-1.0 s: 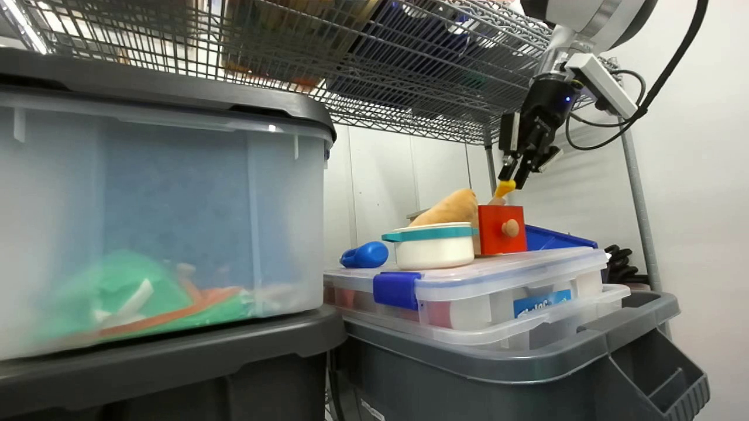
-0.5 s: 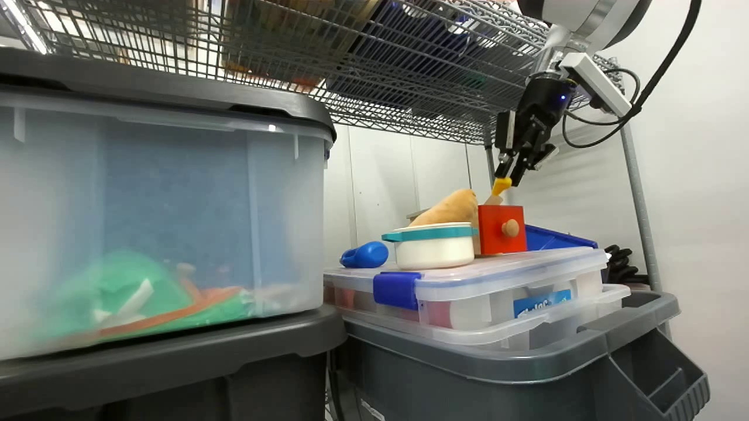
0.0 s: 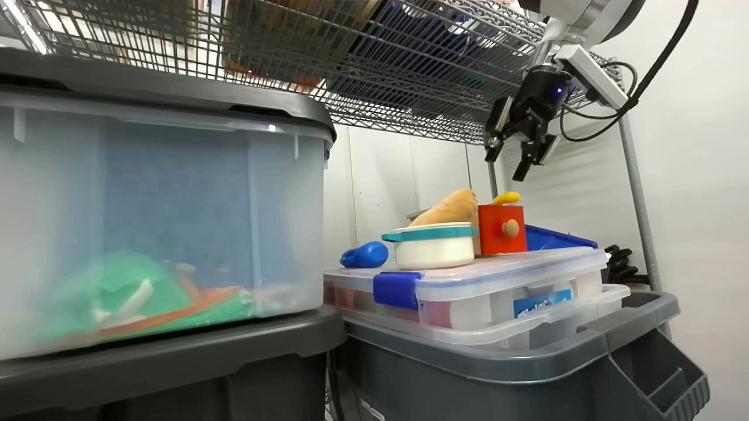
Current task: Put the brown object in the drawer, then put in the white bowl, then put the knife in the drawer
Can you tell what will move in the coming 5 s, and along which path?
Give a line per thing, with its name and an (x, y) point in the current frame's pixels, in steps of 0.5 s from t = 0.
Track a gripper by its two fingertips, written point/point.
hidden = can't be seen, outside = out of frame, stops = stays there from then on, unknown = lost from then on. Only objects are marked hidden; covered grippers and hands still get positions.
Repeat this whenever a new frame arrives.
gripper: (516, 180)/(491, 163) (520, 176)/(487, 153) (524, 175)/(490, 152) (529, 177)/(495, 155) (545, 173)/(510, 150) (567, 155)/(530, 126) (608, 131)/(575, 91) (665, 141)/(641, 106) (660, 161)/(641, 150) (653, 165)/(631, 157) (653, 165)/(631, 157)

